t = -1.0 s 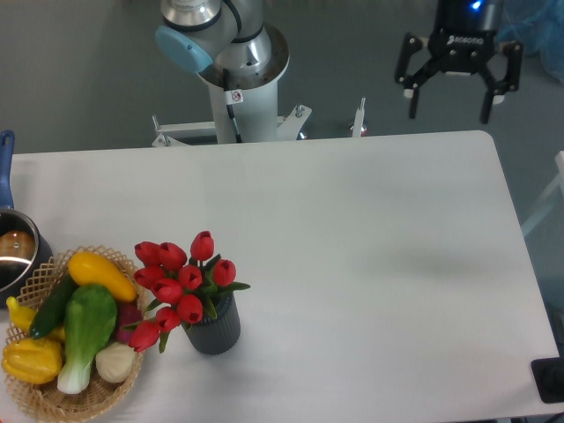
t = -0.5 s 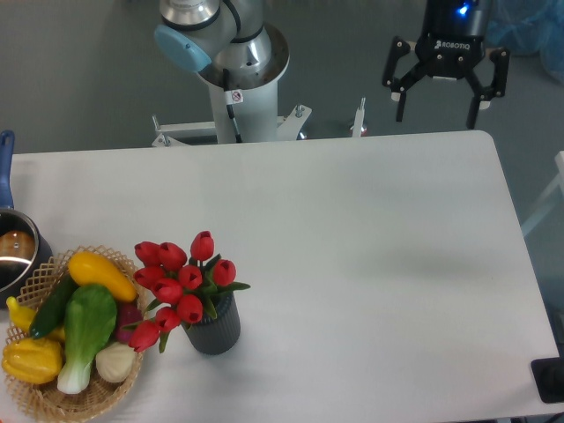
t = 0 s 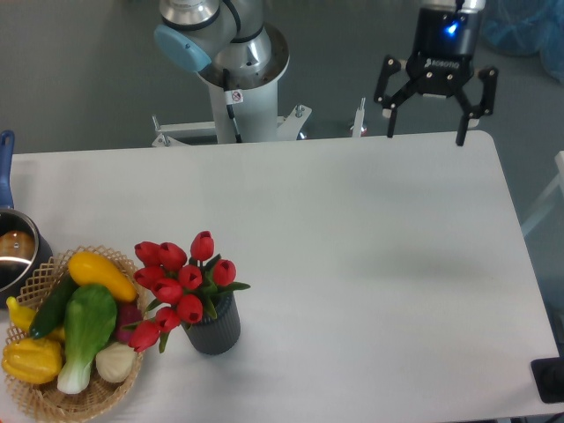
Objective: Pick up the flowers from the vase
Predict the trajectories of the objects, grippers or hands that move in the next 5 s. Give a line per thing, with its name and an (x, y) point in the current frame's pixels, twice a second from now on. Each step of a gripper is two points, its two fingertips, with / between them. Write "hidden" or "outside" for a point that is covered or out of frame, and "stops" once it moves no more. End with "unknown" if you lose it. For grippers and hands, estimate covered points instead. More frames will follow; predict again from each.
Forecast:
gripper: (456, 144)/(392, 136) (446, 157)/(384, 146) (427, 170)/(368, 157) (368, 209)/(316, 187) (316, 233)/(268, 203) (285, 257)/(241, 223) (274, 270)/(230, 233) (268, 288)/(225, 250) (245, 302)/(205, 261) (228, 302)/(190, 260) (217, 304)/(180, 260)

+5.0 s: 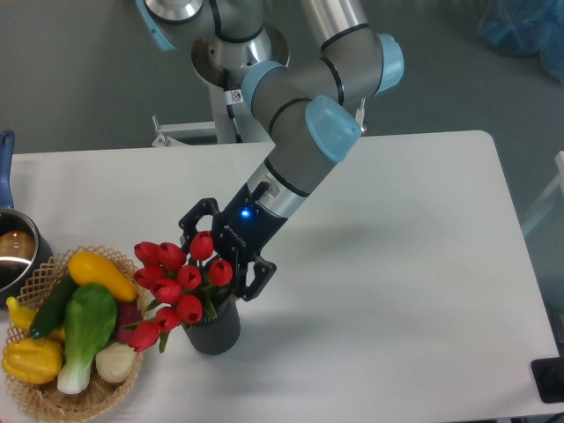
red tulip bouquet: (182, 287) (178, 288) (175, 289) (175, 290) (177, 292) (182, 288) (189, 266) (189, 240) (182, 220) (175, 206) (201, 205)
gripper: (217, 304)/(180, 260) (215, 307)/(178, 263) (210, 306)/(178, 269) (205, 301)/(183, 276) (202, 297)/(186, 279) (205, 292)/(190, 275) (213, 273)/(196, 255) (212, 249)/(193, 230) (201, 229)/(182, 209) (194, 211)/(172, 189) (218, 210)/(195, 188)

